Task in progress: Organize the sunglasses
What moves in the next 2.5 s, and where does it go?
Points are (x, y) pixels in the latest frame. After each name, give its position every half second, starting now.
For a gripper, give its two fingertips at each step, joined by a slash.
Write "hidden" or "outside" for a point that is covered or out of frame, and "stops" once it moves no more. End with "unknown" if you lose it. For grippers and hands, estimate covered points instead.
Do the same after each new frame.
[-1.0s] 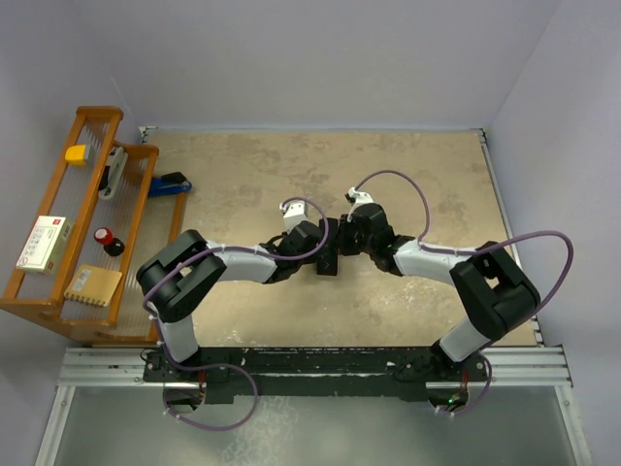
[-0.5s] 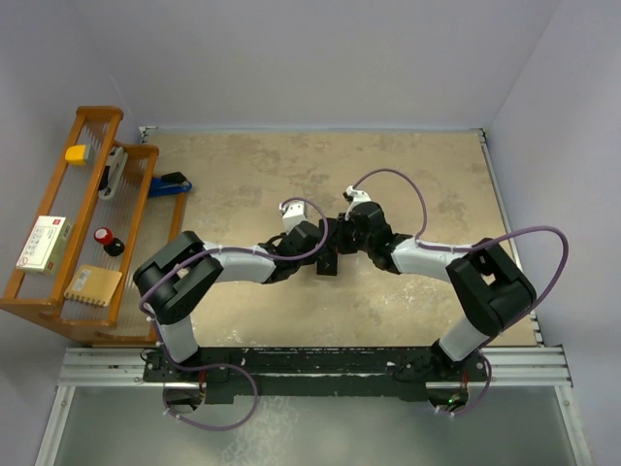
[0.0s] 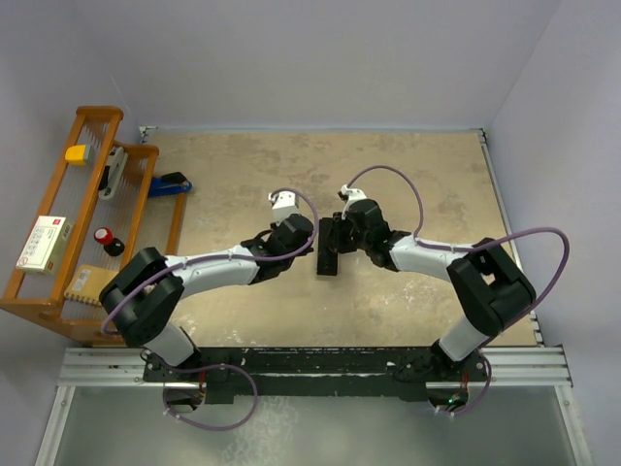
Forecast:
robot's left gripper: (303, 238)/(306, 237) (289, 232)/(302, 231) (273, 233)/(301, 229) (264, 235)/(299, 230) stops
robot's right gripper: (326, 241)/(329, 241) (327, 238)/(339, 236) (324, 234)/(352, 228) (334, 227)/(365, 220) (343, 230)/(374, 224) (345, 230)/(376, 225)

